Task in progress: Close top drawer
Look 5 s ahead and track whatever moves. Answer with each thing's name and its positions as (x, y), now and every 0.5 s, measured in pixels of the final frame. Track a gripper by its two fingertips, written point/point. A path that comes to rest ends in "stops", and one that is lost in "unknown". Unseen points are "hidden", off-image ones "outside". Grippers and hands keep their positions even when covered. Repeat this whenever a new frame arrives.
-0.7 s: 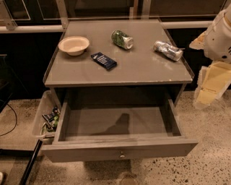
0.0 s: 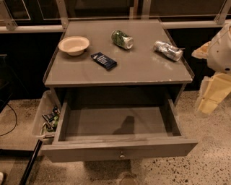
robot gripper with yellow fingers: (192, 55)/(201, 114) (190, 78)/(196, 126) (187, 102)/(190, 139) (185, 123)/(187, 142) (184, 132)/(186, 140) (180, 138)/(181, 145) (171, 144)/(172, 150) (162, 151)/(162, 155) (159, 153)/(159, 157) (159, 152)/(159, 158) (159, 150)/(160, 163)

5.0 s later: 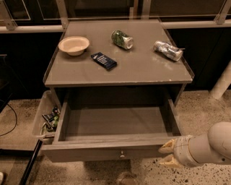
gray wooden drawer: (119, 124) (119, 115) (118, 105) (117, 103) (117, 100) (117, 99) (117, 99) (117, 95) stops
robot gripper with yellow fingers: (159, 150)/(160, 163) (157, 137)/(159, 162) (155, 123)/(157, 160) (153, 120)/(154, 140) (151, 116)/(151, 120) (151, 114)/(152, 118) (152, 115)/(152, 119) (152, 107)/(156, 133) (152, 99)/(158, 137) (154, 93)/(161, 135) (160, 87)/(171, 133)

